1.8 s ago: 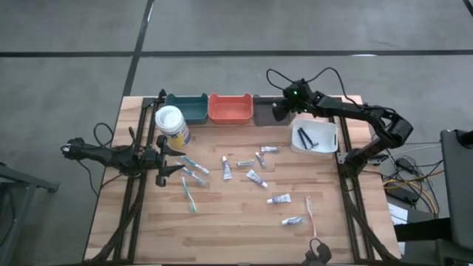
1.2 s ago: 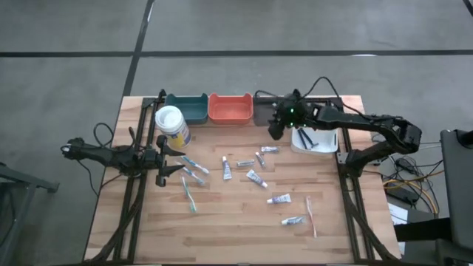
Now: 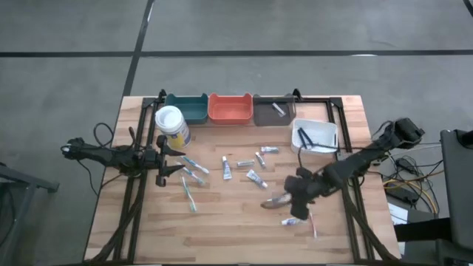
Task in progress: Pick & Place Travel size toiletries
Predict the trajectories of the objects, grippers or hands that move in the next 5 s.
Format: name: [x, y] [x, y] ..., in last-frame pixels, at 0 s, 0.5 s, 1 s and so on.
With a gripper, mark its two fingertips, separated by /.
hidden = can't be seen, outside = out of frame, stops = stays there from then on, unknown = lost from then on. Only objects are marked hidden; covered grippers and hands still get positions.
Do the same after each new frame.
pink toothbrush: [311, 216] hidden hidden [311, 216] [311, 216] hidden hidden hidden hidden [248, 156] [248, 156]
blue and white toothpaste tube: [293, 221] [293, 221] [293, 221] [293, 221] [293, 221] [283, 221] [273, 220] [264, 218] [256, 211] [249, 204] [246, 202]
blue and white toothpaste tube: [279, 199] [279, 199] [279, 199] [279, 199] [279, 199] [276, 198] [273, 197] [266, 194] [256, 188] [245, 183] [241, 181]
blue and white toothpaste tube: [256, 178] [256, 178] [256, 178] [256, 178] [256, 178] [256, 178] [256, 178] [254, 176] [247, 172] [240, 167] [237, 166]
small silver tube: [245, 163] [245, 163] [245, 163] [245, 163] [245, 163] [245, 163] [245, 163] [244, 162] [239, 157] [235, 153] [233, 151]
robot's right gripper: [288, 201]/[289, 193] [308, 224]/[308, 215] [313, 224]/[313, 215] [317, 221]/[317, 212] [315, 222]/[314, 214] [307, 224]/[306, 216] [289, 218]/[289, 210] [268, 198]/[269, 191] [251, 171]/[254, 165] [235, 152]/[238, 146] [241, 143]/[242, 136]

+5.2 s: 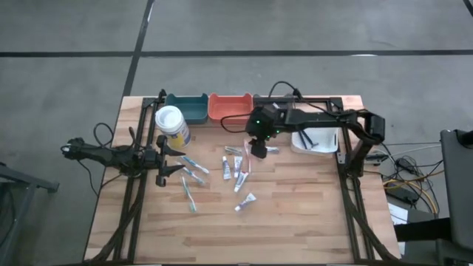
small silver tube: [270, 149] [270, 149] [270, 149] [270, 149] [269, 149] [269, 149] [268, 149] [268, 147] [269, 138] [273, 127] [276, 116]
robot's right gripper: [249, 143]/[250, 136] [266, 149]/[267, 142] [270, 150]/[270, 144] [273, 153]/[273, 146] [274, 154]/[274, 148] [273, 153]/[273, 151] [272, 153]/[272, 151] [271, 151]/[271, 148] [273, 142]/[273, 140] [276, 131]/[277, 129] [280, 121]/[280, 119]

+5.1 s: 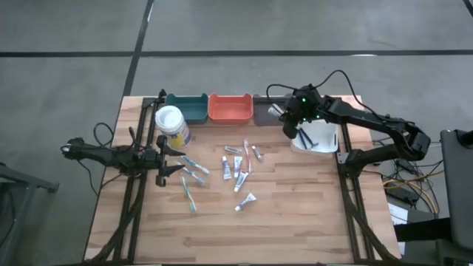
small silver tube: [276, 114] [279, 103] [280, 105] hidden [274, 115] [274, 115] hidden [274, 115] stops
robot's right gripper: [279, 120]/[280, 118] [280, 110]/[281, 108] [280, 110]/[282, 109] [281, 110]/[283, 108] [280, 110]/[285, 107] [277, 110]/[281, 106] [270, 119]/[274, 114] [266, 141]/[269, 136] [261, 156]/[265, 151] [257, 159]/[261, 154] [256, 155]/[260, 151]

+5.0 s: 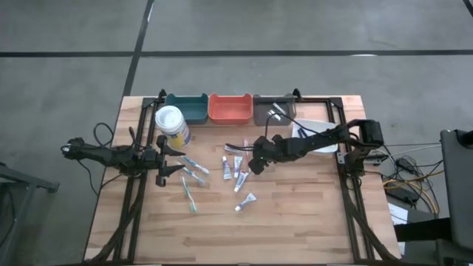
small silver tube: hidden hidden hidden hidden hidden [253, 137] [257, 132] [264, 120] [276, 104] [282, 100] [284, 103]
robot's right gripper: [256, 155]/[260, 151] [254, 155]/[258, 151] [255, 157]/[258, 153] [255, 158]/[256, 156] [255, 150]/[256, 148] [253, 139]/[254, 137] [255, 134]/[256, 132] [263, 122]/[264, 120] [275, 104]/[276, 103] [281, 102]/[283, 101] [282, 106]/[284, 104]

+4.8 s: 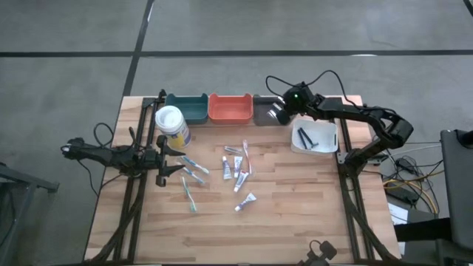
small silver tube: [284, 103] [284, 103] [284, 104] [282, 106] [281, 106] hidden hidden hidden [282, 122] stops
robot's right gripper: [282, 105]/[284, 103] [283, 106]/[284, 105] [283, 106]/[285, 105] [278, 106]/[279, 105] [278, 108]/[281, 106] [272, 112]/[276, 107] [266, 119]/[269, 114] [263, 124]/[266, 118] [255, 124]/[257, 117] [245, 133]/[245, 124] [241, 148]/[240, 139]

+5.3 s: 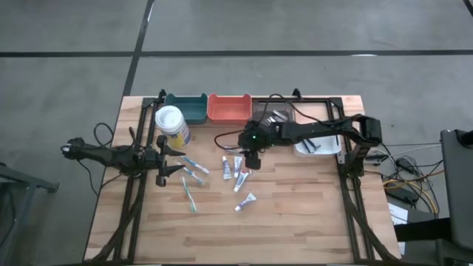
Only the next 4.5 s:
small silver tube: [233, 151] [233, 151] [233, 151] [233, 151] [234, 151] [234, 151] [234, 146] [236, 134] [244, 113] [257, 108]
robot's right gripper: [240, 153]/[240, 145] [234, 155]/[234, 147] [231, 153]/[231, 146] [232, 154]/[233, 147] [233, 153]/[234, 149] [234, 152]/[234, 150] [234, 147]/[235, 145] [236, 135]/[236, 133] [243, 115]/[244, 113] [256, 110]/[257, 108]

